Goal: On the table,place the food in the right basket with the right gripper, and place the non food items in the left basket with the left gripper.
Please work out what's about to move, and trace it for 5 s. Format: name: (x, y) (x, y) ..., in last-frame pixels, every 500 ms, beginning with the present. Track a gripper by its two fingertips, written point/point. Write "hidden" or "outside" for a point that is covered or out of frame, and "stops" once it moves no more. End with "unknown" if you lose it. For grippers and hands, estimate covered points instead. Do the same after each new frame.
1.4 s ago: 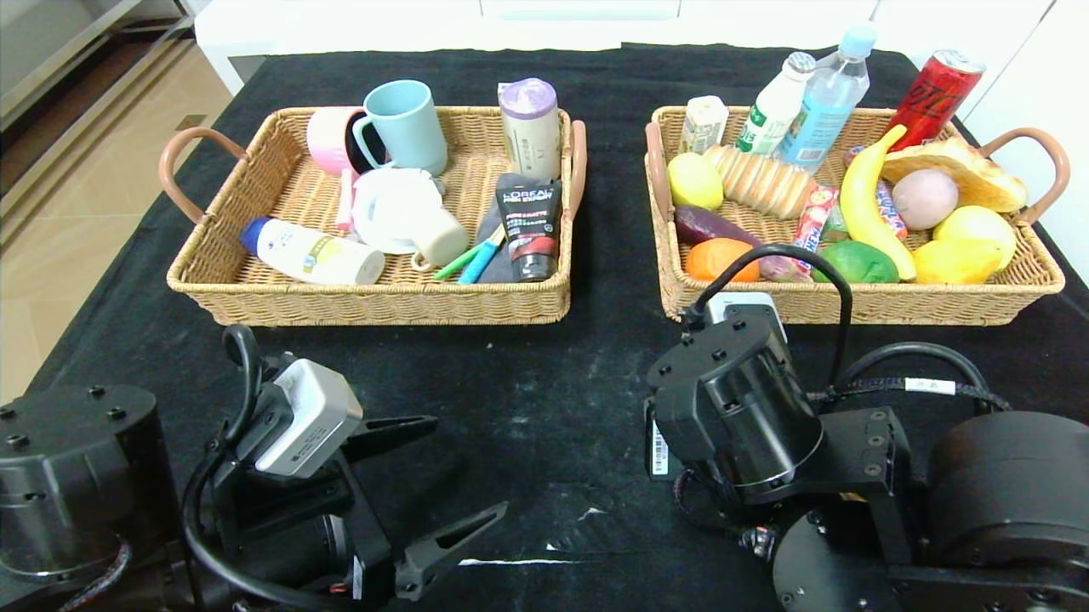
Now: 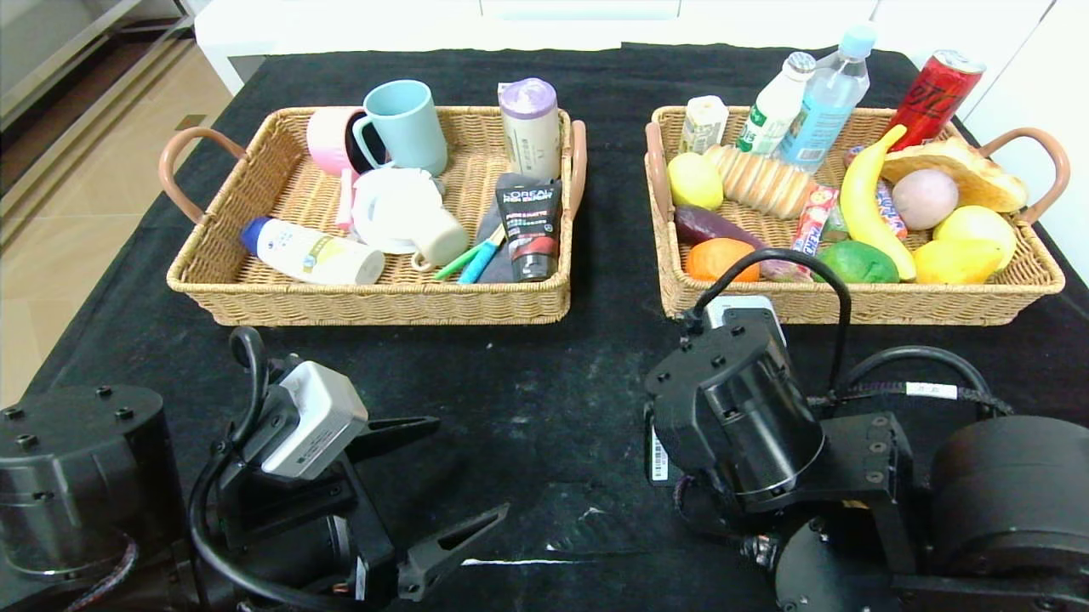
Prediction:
red apple: hidden hidden (782, 332) (823, 243) (821, 182) (799, 181) (780, 193) (768, 201) (760, 206) stops
robot's left gripper: (438, 429)/(501, 515) (439, 431)/(502, 517) (433, 415)/(498, 501) (427, 407)/(492, 497) (428, 409)/(493, 499) (428, 409)/(493, 499) (429, 410)/(494, 500) (430, 411)/(494, 502) (429, 409)/(494, 500) (412, 403)/(480, 491) (316, 401)/(400, 476)
robot's right gripper: (660, 409)/(725, 409) (695, 366)/(766, 367) (736, 327)/(814, 318) (784, 220)/(868, 205) (791, 172)/(864, 163) (767, 168)/(831, 164) (756, 188)/(824, 182) (749, 188)/(834, 181) (746, 190)/(840, 181) (802, 213)/(912, 201) (1040, 263)/outside

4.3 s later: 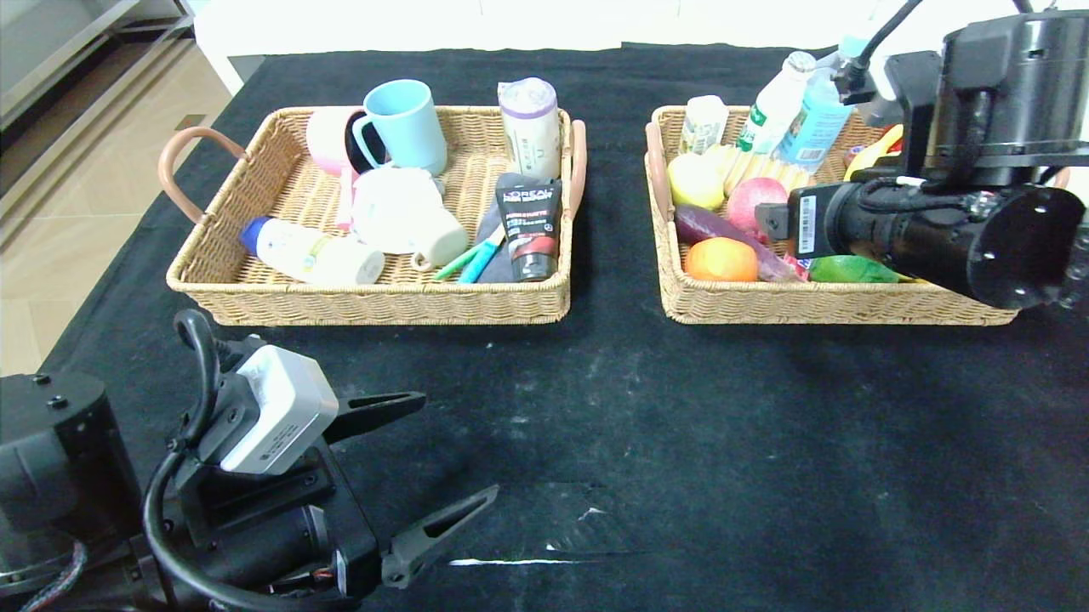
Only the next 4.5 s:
robot's left gripper: (424, 404)/(490, 496) (358, 393)/(437, 471) (168, 468)/(262, 553) outside outside outside outside outside outside outside
robot's right gripper: (767, 210)/(869, 198) (939, 238)/(1071, 220) outside outside outside outside outside outside outside outside

